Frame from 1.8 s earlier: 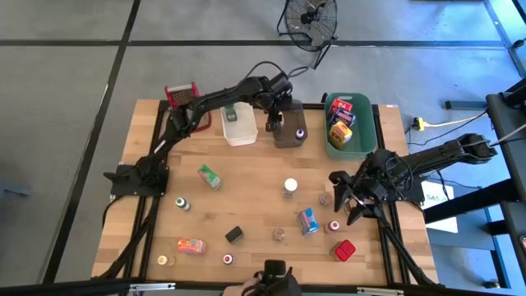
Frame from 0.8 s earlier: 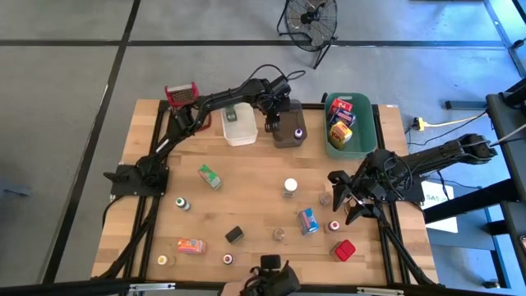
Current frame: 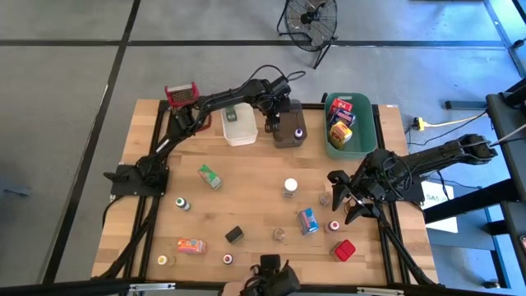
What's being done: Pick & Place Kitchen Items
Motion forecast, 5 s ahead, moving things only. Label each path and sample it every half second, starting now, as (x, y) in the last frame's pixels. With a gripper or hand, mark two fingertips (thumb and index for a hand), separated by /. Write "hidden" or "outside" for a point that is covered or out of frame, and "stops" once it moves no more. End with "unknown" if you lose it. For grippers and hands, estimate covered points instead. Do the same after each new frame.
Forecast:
robot's left gripper: (277, 114)/(277, 123) (276, 113)/(277, 124) (266, 109)/(267, 121) (269, 149)/(268, 162) (283, 175)/(278, 190) (285, 167)/(282, 183) (286, 168)/(284, 183) (286, 169)/(284, 184) (290, 175)/(287, 189) (291, 180)/(288, 194) (294, 184)/(291, 198)

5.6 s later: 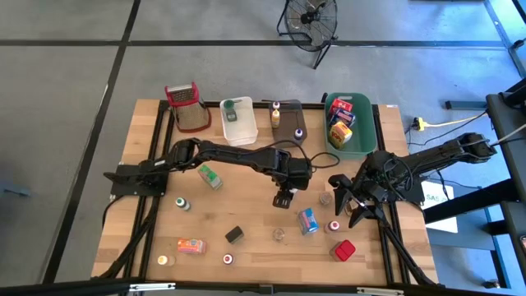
white-lidded spice jar: (290, 187) hidden hidden hidden hidden hidden hidden hidden (245, 107) (243, 110) (243, 112)
robot's left gripper: (294, 186)/(292, 197) (292, 183)/(289, 193) (286, 182)/(284, 192) (277, 164)/(275, 176) (259, 112)/(262, 122) (252, 113)/(255, 122) (247, 114)/(251, 122) (246, 108)/(250, 116) (244, 104)/(249, 111) stops
robot's right gripper: (349, 227)/(337, 216) (349, 227)/(337, 216) (350, 228)/(337, 216) (362, 232)/(350, 224) (357, 231)/(345, 221) (356, 231)/(343, 221) stops

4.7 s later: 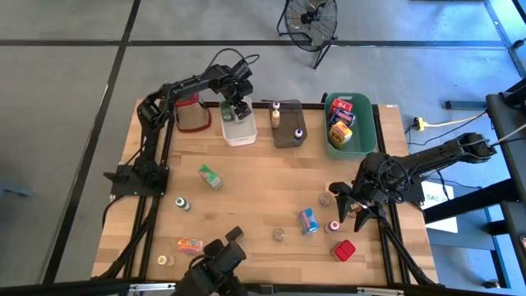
robot's left gripper: (240, 105)/(244, 112) (242, 105)/(247, 112) (244, 104)/(248, 111) (246, 101)/(249, 109) (246, 101)/(249, 109) (245, 101)/(250, 109) (245, 100)/(250, 108) (245, 99)/(250, 109) (245, 99)/(250, 109) (243, 91)/(249, 102) (232, 111)/(235, 125)

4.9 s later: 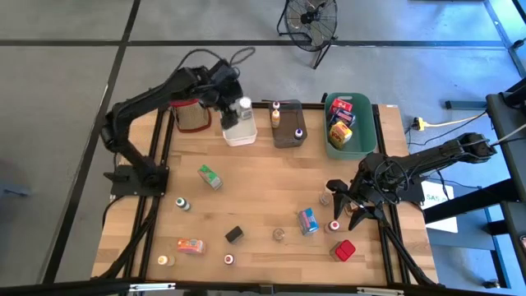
human hand: outside outside outside outside outside outside outside (158, 18)/(153, 27) (307, 32)/(303, 39) (445, 7)/(439, 13) outside
robot's left gripper: (234, 104)/(239, 117) (235, 126)/(236, 140) (236, 129)/(238, 144) (225, 139)/(228, 157) (217, 158)/(220, 177) (218, 160)/(220, 181) (207, 163)/(209, 183) (202, 176)/(207, 196) (194, 182)/(203, 201) (168, 182)/(184, 193) (172, 197)/(187, 208)

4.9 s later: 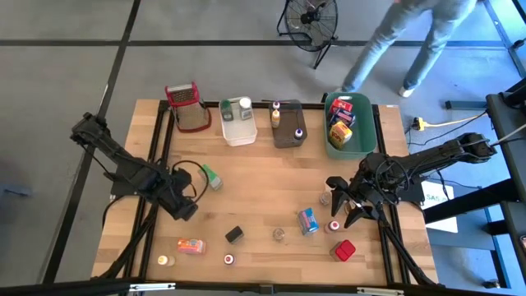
human hand: outside (427, 4)/(430, 7) (352, 11)/(356, 15) (277, 18)/(282, 22) (178, 21)/(184, 26) (18, 13)/(24, 19) outside outside outside outside outside
robot's right gripper: (345, 228)/(332, 217) (345, 228)/(332, 216) (347, 230)/(335, 219) (349, 231)/(337, 220) (350, 231)/(337, 220) (350, 231)/(337, 220) (350, 231)/(337, 220) stops

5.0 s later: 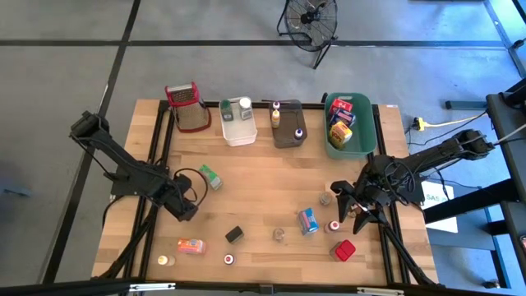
robot's left gripper: (178, 203)/(184, 207) (182, 187)/(187, 192) (205, 154)/(210, 159) (235, 130)/(238, 136) (263, 120)/(266, 126) (269, 127)/(270, 133) (276, 120)/(278, 126) (277, 122)/(279, 127) (275, 127)/(278, 132) (270, 128)/(273, 133) (270, 129)/(272, 134)
robot's right gripper: (354, 234)/(341, 223) (354, 233)/(341, 223) (353, 233)/(341, 222) (348, 230)/(337, 218) (333, 219)/(323, 205) (335, 221)/(323, 207) stops

